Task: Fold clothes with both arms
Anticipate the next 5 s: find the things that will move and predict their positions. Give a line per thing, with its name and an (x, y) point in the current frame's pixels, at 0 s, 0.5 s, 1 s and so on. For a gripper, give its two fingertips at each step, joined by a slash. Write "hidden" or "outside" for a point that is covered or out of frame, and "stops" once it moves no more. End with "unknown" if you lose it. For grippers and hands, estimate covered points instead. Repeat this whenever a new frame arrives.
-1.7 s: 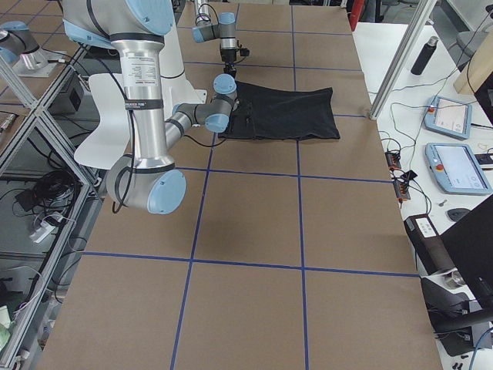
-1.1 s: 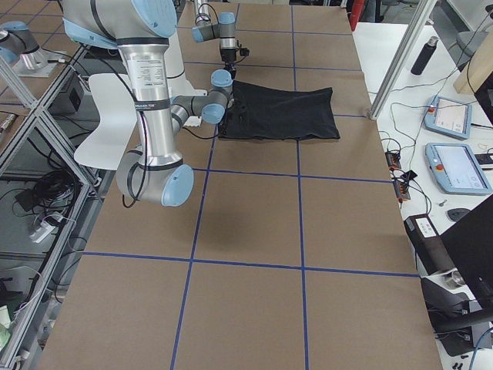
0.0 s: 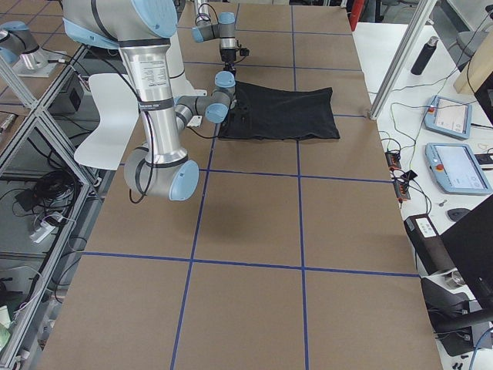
robot's right gripper: (231, 121)/(226, 135) (230, 124)/(225, 137) (229, 125)/(225, 136) (228, 130)/(227, 132) (227, 130)/(227, 130) (229, 126)/(226, 135) (229, 127)/(224, 138) (227, 126)/(223, 138) (225, 127)/(220, 139) stops

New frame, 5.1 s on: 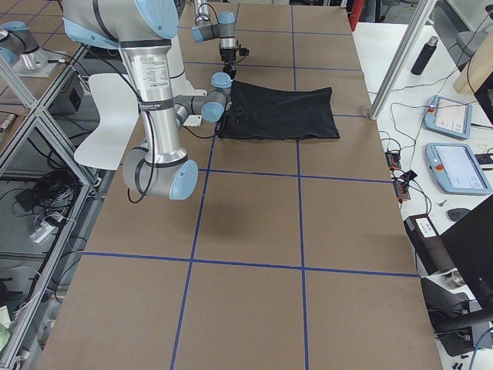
black garment: (280, 114) (280, 114) (280, 113) (276, 112) (270, 111) (264, 110) (257, 108) (263, 107) (271, 108) (281, 109) (284, 109)
robot's left gripper: (230, 88)/(230, 88) (230, 88)/(230, 88) (230, 88)/(230, 88) (230, 86)/(231, 86) (229, 78)/(229, 78) (217, 79)/(217, 79) (212, 73)/(212, 73) (237, 62)/(237, 62) (272, 69)/(273, 69) (291, 74)/(292, 74) (301, 79)/(301, 79)
robot's right gripper: (224, 129)/(221, 137) (223, 130)/(222, 133) (224, 129)/(223, 131) (225, 126)/(224, 126) (217, 122)/(216, 123) (205, 118)/(204, 119) (208, 112)/(208, 113) (239, 96)/(239, 97) (274, 93)/(274, 93) (291, 105)/(291, 105) (298, 112)/(297, 113)

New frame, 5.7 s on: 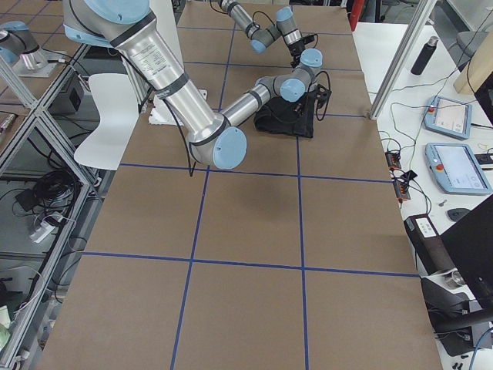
robot's left gripper: (305, 79)/(311, 77) (311, 66)/(323, 62) (301, 55)/(310, 53) (292, 49)/(300, 47) stops
robot's right gripper: (303, 113)/(299, 117) (306, 102)/(297, 115) (289, 89)/(285, 103) (269, 88)/(271, 98) (261, 95)/(264, 100) (263, 97)/(264, 100) stops

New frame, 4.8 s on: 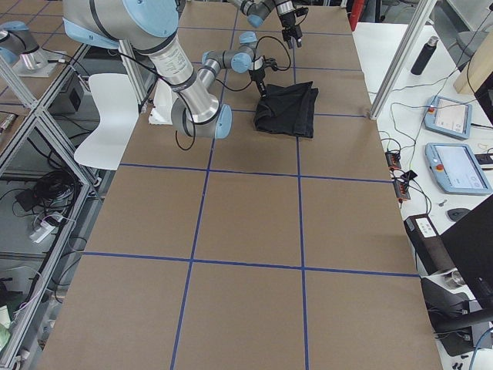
robot's left gripper: (291, 50)/(299, 48) (291, 50)/(299, 48) (292, 50)/(300, 48) (293, 50)/(301, 48) (294, 50)/(302, 48) (294, 50)/(303, 48) (296, 42)/(303, 40) (305, 24)/(307, 28) (311, 9)/(311, 15) outside/(305, 5) outside/(299, 2)
robot's right gripper: (263, 98)/(264, 100) (267, 96)/(267, 96) (280, 90)/(281, 90) (301, 108)/(301, 108) (310, 127)/(310, 127) (314, 123)/(316, 126) (314, 117)/(319, 127) (306, 139)/(311, 153) (310, 171)/(318, 189) (305, 195)/(313, 218) (293, 209)/(300, 233)

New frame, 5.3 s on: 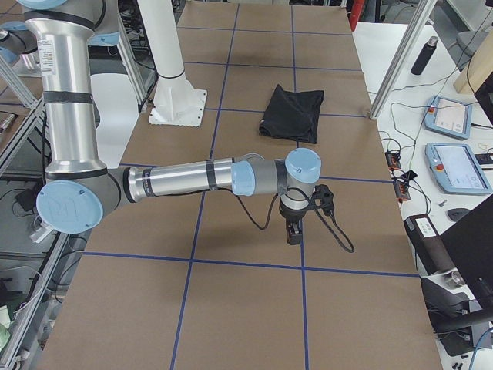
robot's left gripper: outside/(294, 4) outside/(282, 6) outside outside stops
robot's right gripper: (285, 216)/(290, 241) (271, 224)/(274, 250) (270, 225)/(272, 251) (266, 230)/(267, 256) (268, 223)/(268, 250) (263, 219)/(261, 247) stops

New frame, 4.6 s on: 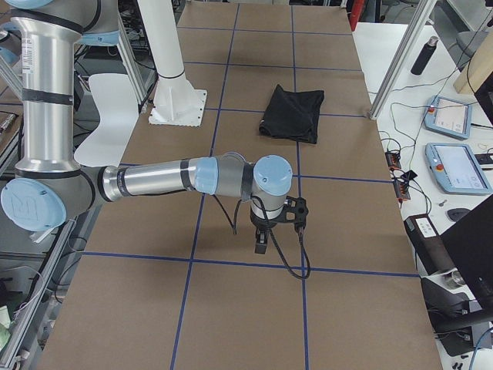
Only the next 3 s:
robot's right gripper: (262, 221)/(260, 248) (262, 220)/(260, 248) (261, 223)/(259, 251) (260, 232)/(256, 259) stops

